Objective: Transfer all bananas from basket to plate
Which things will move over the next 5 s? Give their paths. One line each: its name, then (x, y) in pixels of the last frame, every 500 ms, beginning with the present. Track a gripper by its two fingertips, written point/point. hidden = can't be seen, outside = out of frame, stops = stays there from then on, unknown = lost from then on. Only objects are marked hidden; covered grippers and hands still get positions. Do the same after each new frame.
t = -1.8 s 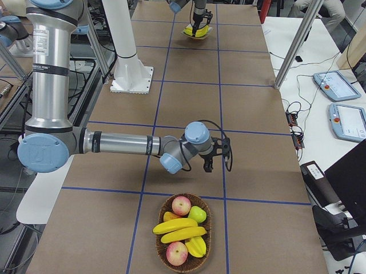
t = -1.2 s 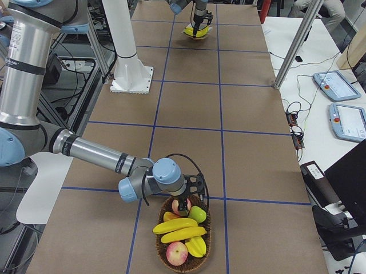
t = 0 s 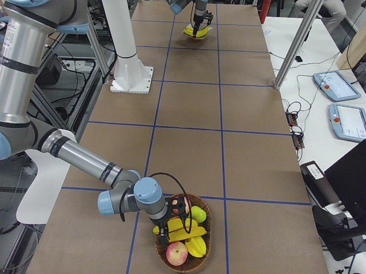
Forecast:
yellow banana: (175, 225) (179, 222) (182, 220) (188, 213) (201, 197) (212, 180) (217, 144) (222, 107) (219, 86) (211, 76) (203, 67)
robot's left gripper: (196, 31)/(193, 37) (196, 30)/(193, 37) (196, 30)/(193, 37) (196, 30)/(193, 36) (196, 30)/(193, 37) (197, 31)/(194, 38) (200, 35)/(198, 40) (203, 42)/(202, 45) (207, 46)/(207, 48) (209, 52)/(211, 51) (204, 58)/(206, 56)
robot's right gripper: (167, 217)/(168, 238) (166, 221)/(166, 238) (171, 222)/(171, 233) (178, 212)/(179, 221) (184, 200)/(185, 209) (204, 177)/(205, 186) (218, 134)/(218, 141) (220, 99)/(219, 106) (211, 80)/(211, 86) (201, 71)/(200, 76) (196, 63)/(195, 69)

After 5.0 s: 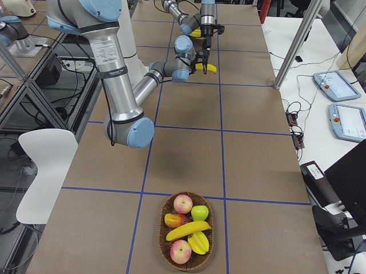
yellow banana: (204, 67) (202, 64) (201, 62) (201, 62) (200, 62) (200, 57) (201, 49) (202, 39) (204, 27) (204, 17) (200, 19)
robot's left gripper: (204, 57)/(207, 56) (201, 59)/(205, 57) (203, 61)/(207, 59) (201, 64)/(205, 62) (202, 65)/(204, 64) (202, 64)/(204, 64) (205, 53)/(206, 53) (207, 44)/(207, 45) (210, 29)/(209, 32) (207, 18)/(205, 21) (202, 19)/(201, 22)
robot's right gripper: (196, 64)/(195, 70) (195, 61)/(194, 67) (192, 59)/(191, 65) (191, 58)/(190, 64) (190, 58)/(190, 64) (189, 58)/(187, 73) (195, 67)/(192, 82) (198, 76)/(195, 90) (199, 83)/(197, 96) stops

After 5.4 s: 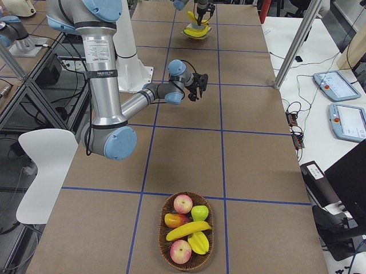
yellow banana: (197, 20) (197, 23) (196, 26) stops
robot's left gripper: (199, 21)/(198, 25) (199, 23)/(198, 26) (198, 23)/(197, 27) (200, 21)/(198, 29) (203, 23)/(200, 30) stops
robot's right gripper: (200, 85)/(198, 98) (200, 85)/(198, 98) (201, 84)/(198, 98) (200, 83)/(198, 97) (200, 85)/(197, 98) (204, 101)/(201, 116) (206, 137)/(205, 154) (191, 183)/(191, 202) (178, 207)/(179, 228) (174, 215)/(176, 236) (180, 218)/(182, 240)

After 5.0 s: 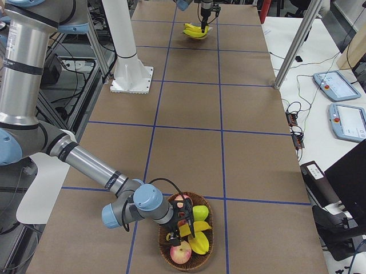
yellow banana: (188, 229) (188, 229) (188, 229) (192, 226) (195, 222) (198, 218) (208, 207) (219, 192) (230, 156) (238, 123) (228, 104)
robot's left gripper: (204, 26)/(202, 32) (204, 26)/(202, 32) (204, 26)/(202, 32) (204, 26)/(202, 32) (204, 25)/(202, 32) (204, 26)/(202, 32) (204, 26)/(202, 32) (205, 27)/(203, 33) (210, 30)/(209, 36) (215, 40)/(214, 43) (214, 48)/(213, 49)
robot's right gripper: (180, 218)/(182, 240) (183, 219)/(184, 241) (185, 221)/(186, 241) (186, 225)/(187, 238) (192, 224)/(192, 234) (196, 213)/(197, 223) (198, 213)/(199, 224) (216, 188)/(217, 198) (234, 149)/(234, 158) (233, 119)/(232, 126) (225, 96)/(224, 103)

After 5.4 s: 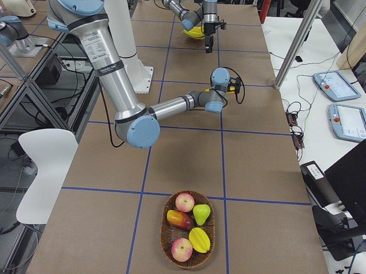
yellow banana: (220, 89) (214, 82) (209, 75) (206, 71) (205, 70) (205, 69) (205, 66) (203, 53) (201, 40) (200, 33) (198, 31)
robot's left gripper: (209, 53)/(207, 54) (203, 60)/(198, 60) (201, 64)/(196, 64) (201, 68)/(196, 68) (200, 70)/(195, 70) (199, 72)/(197, 72) (199, 68)/(198, 68) (200, 50)/(199, 52) (196, 35)/(194, 38) (192, 30)/(189, 34) (189, 27)/(187, 31)
robot's right gripper: (221, 87)/(220, 94) (216, 78)/(215, 85) (211, 71)/(210, 78) (207, 67)/(206, 74) (207, 67)/(206, 73) (207, 66)/(205, 74) (208, 64)/(206, 78) (211, 71)/(208, 85) (213, 76)/(209, 90) stops

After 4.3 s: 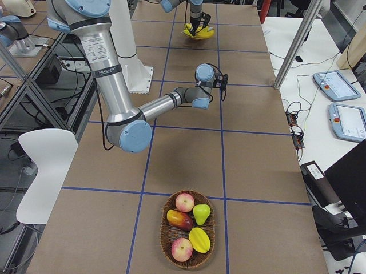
robot's left gripper: (194, 32)/(192, 35) (190, 28)/(188, 32) (189, 28)/(187, 32) (189, 26)/(187, 30) (189, 26)/(187, 30) (191, 25)/(186, 33) (195, 18)/(189, 28) (203, 12)/(198, 21) (212, 6)/(209, 13) (218, 4)/(216, 9) (219, 2)/(216, 7)
robot's right gripper: (213, 77)/(209, 92) (212, 76)/(209, 91) (212, 75)/(208, 90) (211, 75)/(208, 89) (211, 75)/(208, 89) (211, 74)/(208, 89) (212, 74)/(208, 88) (216, 86)/(213, 101) (221, 109)/(221, 125) (225, 131)/(228, 148) (226, 144)/(232, 162)

